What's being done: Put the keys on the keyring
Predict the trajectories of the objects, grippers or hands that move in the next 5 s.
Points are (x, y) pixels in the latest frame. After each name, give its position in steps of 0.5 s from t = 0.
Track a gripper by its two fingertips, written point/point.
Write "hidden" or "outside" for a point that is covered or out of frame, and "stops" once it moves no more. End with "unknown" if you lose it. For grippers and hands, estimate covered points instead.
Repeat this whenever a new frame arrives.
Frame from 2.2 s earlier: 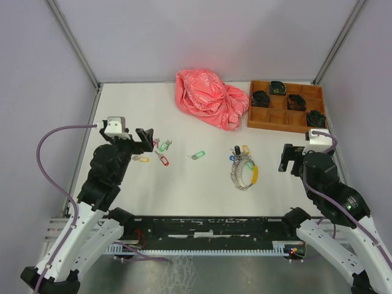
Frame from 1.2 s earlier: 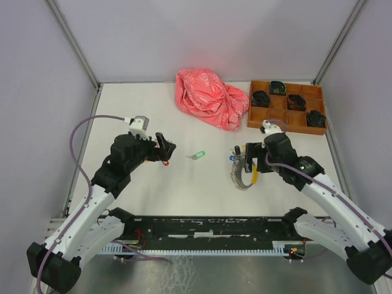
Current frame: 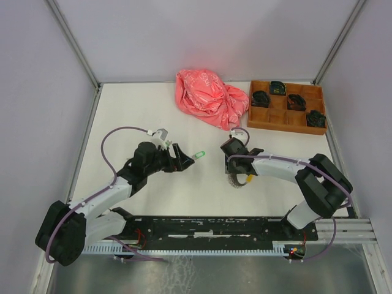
large metal keyring with yellow sleeve: (240, 170) (232, 173) (227, 175) (223, 175) (222, 176) (222, 175) (220, 173) (219, 169) (215, 162) stops
robot's left gripper: (180, 162)/(193, 161) (184, 163)/(196, 161) (195, 166)/(204, 164) (205, 167)/(211, 166) (212, 169)/(215, 168) (212, 170)/(217, 168) (215, 170)/(216, 169) (213, 164)/(215, 165) (208, 157)/(210, 157) (209, 161)/(211, 161) (211, 163)/(213, 163)
robot's right gripper: (229, 169)/(239, 168) (224, 172)/(229, 171) (220, 178)/(224, 176) (215, 179)/(219, 176) (215, 182)/(218, 178) (217, 182)/(220, 178) (215, 179)/(218, 175) (214, 173)/(222, 162) (213, 170)/(221, 161) (209, 172)/(215, 166) (209, 171)/(213, 167)

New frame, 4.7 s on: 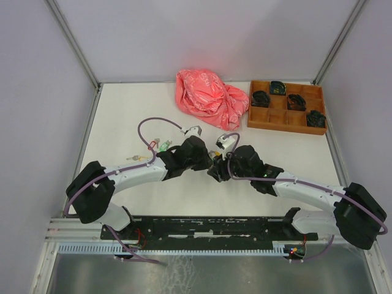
large metal keyring with yellow sleeve: (213, 161) (214, 162) (216, 168) (218, 173) (216, 173) (212, 177) (209, 181) (208, 182) stops
robot's left gripper: (210, 163)/(212, 162) (212, 163)/(213, 163) (210, 164)/(214, 164) (201, 170)/(210, 171) (202, 164)/(210, 169) (204, 166)/(210, 175) (207, 174)/(210, 182) (211, 177)/(212, 182) (214, 180)/(214, 182) stops
robot's right gripper: (208, 172)/(214, 167) (211, 169)/(212, 169) (215, 171)/(215, 171) (219, 175)/(219, 175) (220, 173)/(220, 173) (219, 176)/(219, 176) (217, 176)/(217, 176) (216, 179)/(216, 179) stops

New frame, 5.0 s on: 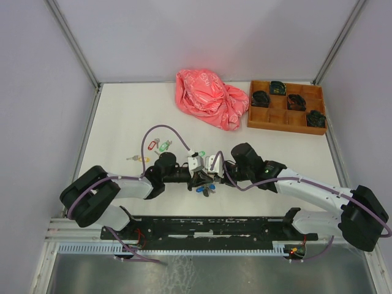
robot's left gripper: (213, 181)/(213, 181) (211, 175)/(211, 175) (209, 174)/(209, 174) (209, 175)/(209, 175) (209, 177)/(209, 177) (208, 177)/(208, 177) (208, 178)/(208, 178) (204, 167)/(207, 174) (204, 175)/(208, 181) (202, 166)/(206, 175) (198, 163)/(204, 172)
robot's right gripper: (214, 179)/(214, 179) (216, 179)/(218, 173) (213, 177)/(214, 173) (211, 176)/(212, 173) (210, 176)/(210, 175) (209, 176)/(209, 175) (209, 176)/(209, 176) (211, 173)/(211, 173) (209, 168)/(209, 168) (213, 170)/(213, 170) (213, 170)/(213, 170)

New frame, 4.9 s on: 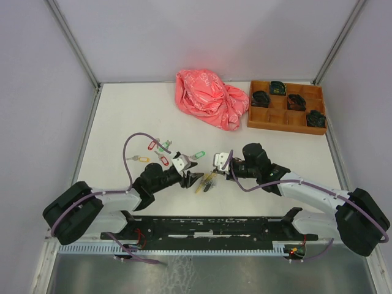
large metal keyring with yellow sleeve: (209, 179) (209, 174) (209, 173) (209, 173) (209, 173) (209, 171) (210, 166) stops
robot's left gripper: (198, 163)/(203, 173) (201, 161)/(206, 169) (206, 161)/(208, 166) (210, 161)/(212, 165) (211, 162)/(212, 166) (212, 162)/(212, 162) (212, 156)/(212, 156) (210, 156)/(210, 156) (208, 157)/(208, 157) stops
robot's right gripper: (214, 171)/(214, 171) (214, 165)/(214, 165) (214, 164)/(214, 164) (214, 164)/(214, 164) (214, 164)/(214, 164) (213, 164)/(213, 164) (213, 159)/(213, 159) (211, 161)/(212, 159) (212, 157)/(214, 153) (209, 160)/(211, 157) (209, 166)/(212, 161)

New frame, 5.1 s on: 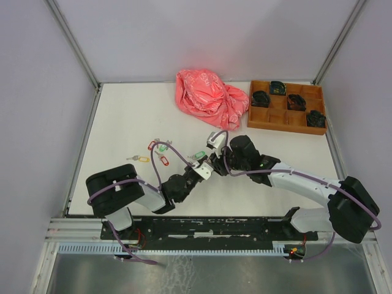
large metal keyring with yellow sleeve: (209, 164) (210, 162) (210, 161) (209, 161) (208, 165) (211, 166) (215, 171) (216, 169) (217, 172) (216, 174) (220, 176)
robot's left gripper: (207, 155)/(207, 155) (206, 155)/(206, 155) (207, 155)/(207, 155) (207, 155)/(207, 155) (203, 152)/(206, 154) (190, 153)/(198, 158) (186, 156)/(194, 161) (184, 161)/(194, 167) (188, 166)/(197, 173) (186, 166)/(196, 172) (176, 164)/(186, 168)
robot's right gripper: (209, 167)/(211, 163) (211, 165)/(214, 160) (208, 160)/(211, 156) (207, 157)/(208, 155) (210, 159)/(210, 159) (213, 164)/(213, 164) (215, 162)/(215, 162) (214, 163)/(214, 163) (217, 171)/(217, 171) (217, 173)/(217, 173) (221, 172)/(221, 172)

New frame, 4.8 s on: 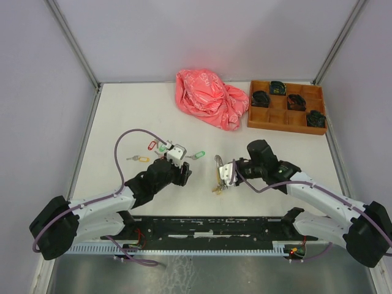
large metal keyring with yellow sleeve: (219, 175) (220, 178) (220, 179) (220, 180) stops
key with green tag: (197, 156) (197, 156) (197, 156) (197, 156) (197, 161) (199, 164) (200, 164) (200, 164) (198, 165) hidden (183, 176)
robot's left gripper: (180, 165)/(191, 171) (175, 160)/(186, 164) (185, 152)/(195, 155) (190, 152)/(198, 156) (196, 159)/(204, 161) (197, 159)/(204, 161) (197, 160)/(201, 164) (199, 161)/(202, 163) (200, 163)/(200, 163) (195, 158)/(195, 158) (184, 173)/(184, 173)
robot's right gripper: (220, 172)/(220, 172) (223, 175)/(223, 175) (224, 179)/(224, 179) (224, 181)/(224, 181) (225, 181)/(225, 181) stops

